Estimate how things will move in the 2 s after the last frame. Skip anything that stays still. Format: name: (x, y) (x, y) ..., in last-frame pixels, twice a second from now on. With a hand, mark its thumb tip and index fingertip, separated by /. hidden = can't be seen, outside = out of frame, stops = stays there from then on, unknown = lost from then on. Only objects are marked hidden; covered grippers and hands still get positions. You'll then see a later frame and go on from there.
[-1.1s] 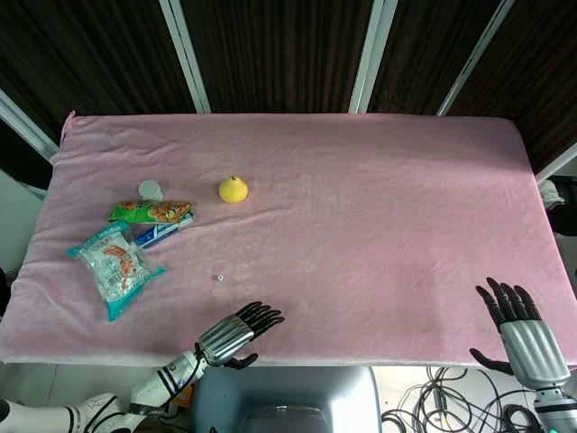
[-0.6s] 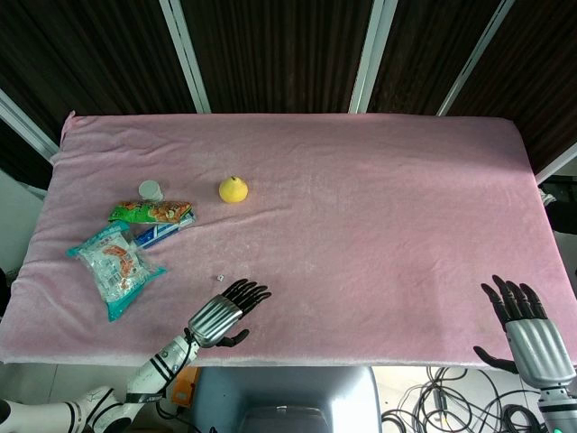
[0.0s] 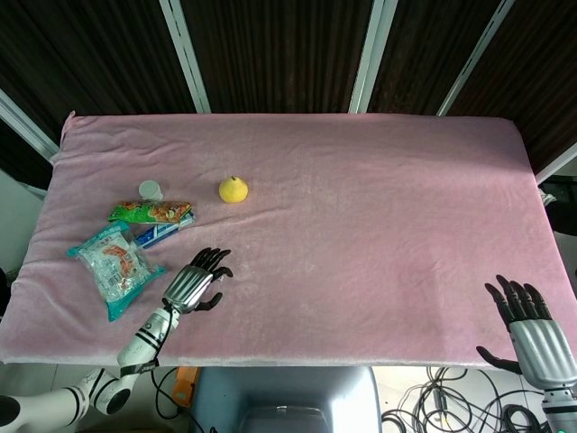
small white die: (220, 278) (220, 278) (219, 279) (229, 276) (254, 305)
left robot hand: (221, 294)/(232, 276) (218, 286)/(225, 274) (218, 282)/(221, 277) (228, 279)/(230, 274) (231, 276)/(241, 249)

